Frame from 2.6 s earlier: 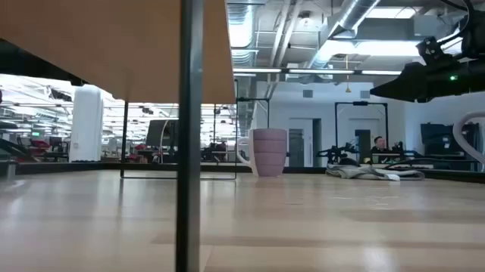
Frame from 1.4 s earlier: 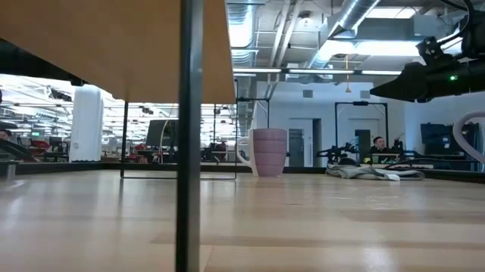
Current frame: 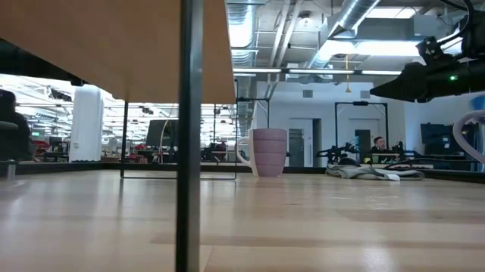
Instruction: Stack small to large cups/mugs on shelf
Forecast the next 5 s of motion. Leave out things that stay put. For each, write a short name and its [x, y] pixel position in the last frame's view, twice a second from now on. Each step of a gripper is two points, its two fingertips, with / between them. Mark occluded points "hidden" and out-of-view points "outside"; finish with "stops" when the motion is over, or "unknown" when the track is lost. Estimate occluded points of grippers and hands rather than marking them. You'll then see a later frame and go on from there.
robot's left gripper: [134, 73]/[133, 72] [134, 73]/[133, 72] [134, 73]/[133, 72] [133, 56]/[133, 55] [125, 50]/[125, 49] [125, 52]/[125, 51] [125, 54]/[125, 52] [124, 56]/[124, 55] [124, 57]/[124, 55] [124, 58]/[124, 55] [118, 78]/[117, 77]
robot's right gripper: [369, 94]/[374, 95] [369, 94]/[374, 95] [369, 95]/[374, 94] [369, 90]/[374, 95] [369, 79]/[374, 86] [369, 79]/[374, 86] [369, 85]/[374, 92] [370, 59]/[373, 67] [339, 41]/[341, 47] [295, 48]/[298, 54] [281, 64]/[287, 70]

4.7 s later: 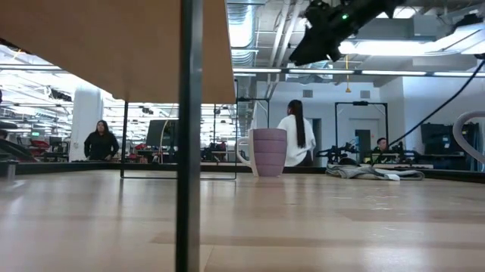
robot's left gripper: [123, 62]/[123, 59] [115, 84]/[115, 83] [115, 84]/[114, 83] [115, 84]/[114, 83] [115, 84]/[114, 83] [115, 84]/[114, 83] [115, 84]/[114, 83] [116, 82]/[115, 80] [122, 75]/[120, 73] [127, 57]/[125, 53] [126, 58]/[125, 54]
robot's right gripper: [289, 61]/[295, 66] [280, 62]/[287, 69] [278, 57]/[285, 66] [278, 57]/[285, 66] [278, 57]/[284, 66] [276, 53]/[283, 63] [278, 57]/[284, 65] [295, 75]/[301, 82] [293, 74]/[299, 80] [292, 73]/[297, 79] [291, 70]/[296, 77]

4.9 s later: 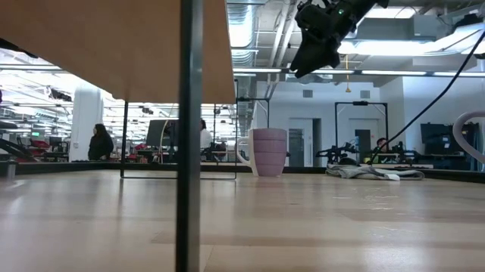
large lavender mug: [481, 141] [481, 141] [481, 141] [481, 141] [481, 141] [481, 141] [481, 141] [481, 140] [478, 140] [472, 142] [452, 129]
robot's left gripper: [126, 57]/[125, 54] [126, 58]/[125, 54] [126, 58]/[125, 54] [126, 59]/[125, 55] [125, 65]/[124, 62] [125, 65]/[124, 62] [123, 71]/[122, 68] stops
robot's right gripper: [291, 70]/[296, 77] [301, 79]/[309, 87] [401, 70]/[409, 85] [428, 48]/[434, 68] outside outside outside outside outside outside [474, 123]/[474, 123]

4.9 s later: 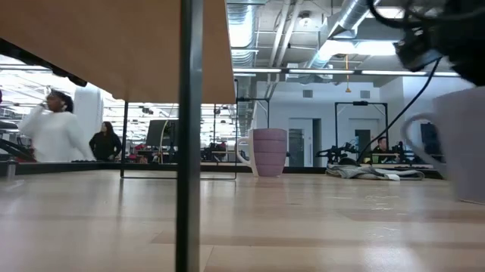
large lavender mug: [468, 143] [390, 74] [326, 25] [277, 32] [241, 34] [230, 36] [226, 36] [224, 35] [224, 35] [222, 36] [220, 39]
robot's right gripper: outside [389, 74]/[389, 74] [328, 35]/[328, 35] [274, 40]/[274, 41] [239, 41]/[239, 41] [227, 43]/[227, 43] [225, 50]/[224, 51] [222, 49]/[222, 51] [222, 49]/[222, 51] [220, 48]/[219, 50] [216, 45]/[215, 48]

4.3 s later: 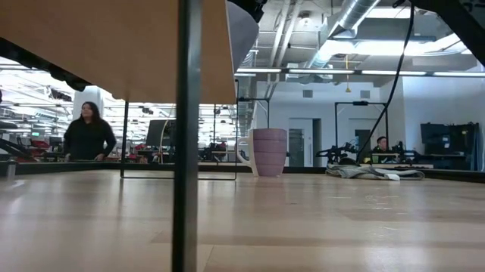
large lavender mug: [224, 35] [221, 38] [218, 41] stops
robot's right gripper: [222, 49]/[222, 51] [220, 47]/[218, 50] [212, 43]/[211, 46] [205, 39]/[205, 43] [201, 36]/[201, 39] [200, 23]/[199, 27] [215, 16]/[215, 19] [261, 32]/[261, 36] [258, 20]/[258, 26] [256, 18]/[256, 25] [267, 50]/[267, 56]

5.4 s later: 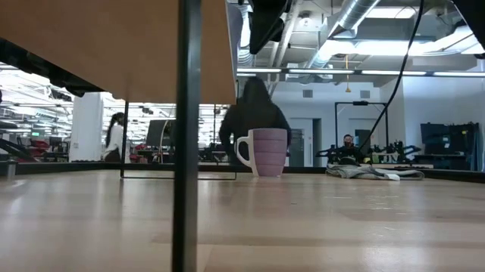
robot's right gripper: [255, 47]/[255, 53] [246, 44]/[246, 49] [236, 38]/[236, 43] [226, 34]/[225, 40] [218, 29]/[217, 35] [214, 28]/[214, 34] [219, 33]/[219, 37] [242, 25]/[241, 29] [269, 26]/[268, 30] [269, 47]/[269, 51] [283, 75]/[283, 78]

